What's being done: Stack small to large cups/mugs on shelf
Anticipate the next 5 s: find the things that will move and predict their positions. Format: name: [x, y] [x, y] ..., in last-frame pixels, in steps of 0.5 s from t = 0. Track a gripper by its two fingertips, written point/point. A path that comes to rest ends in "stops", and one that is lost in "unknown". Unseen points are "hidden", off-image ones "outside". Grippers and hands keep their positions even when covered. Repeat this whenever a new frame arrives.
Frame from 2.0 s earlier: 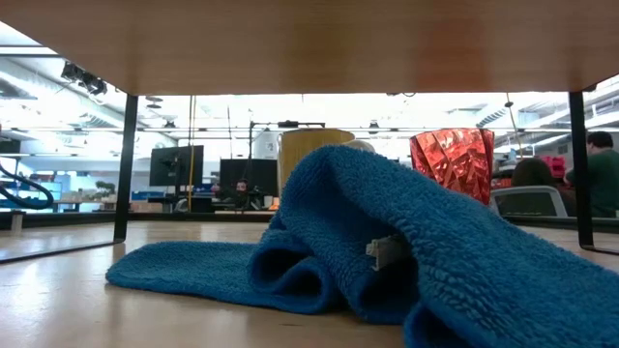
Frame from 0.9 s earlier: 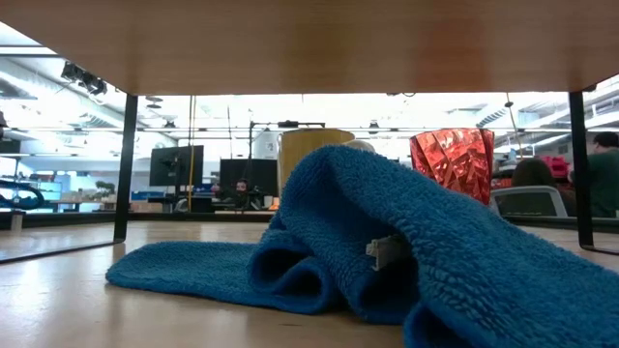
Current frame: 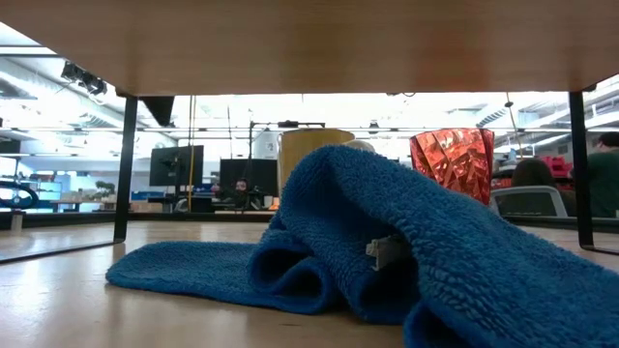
right gripper: outside outside outside outside [311, 147]/[315, 153] [311, 148]/[316, 154] [311, 150]/[316, 155] [313, 153]/[317, 157] [318, 160]/[321, 163] stops

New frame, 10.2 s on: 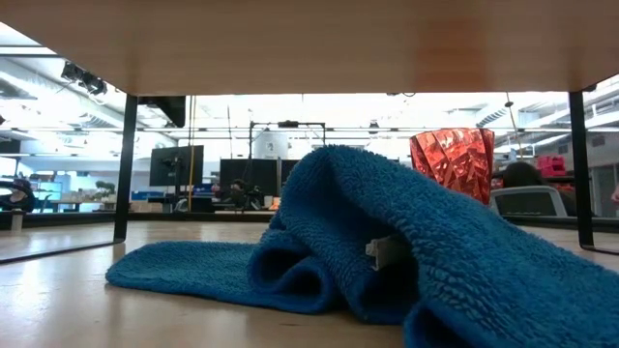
right gripper: outside outside outside outside outside outside [456, 122]/[450, 122] [449, 129]/[441, 131] [448, 138]/[434, 140] [443, 147]/[429, 149] [445, 155]/[435, 157]

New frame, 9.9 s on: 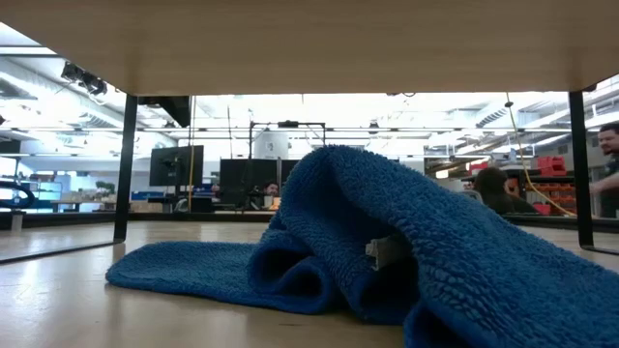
left gripper: [183, 127]/[189, 127] [183, 127]/[189, 127] [183, 127]/[189, 127] [183, 127]/[189, 127] [183, 127]/[189, 127] [183, 127]/[189, 126] [185, 127]/[191, 126] [198, 118]/[204, 117] outside outside outside

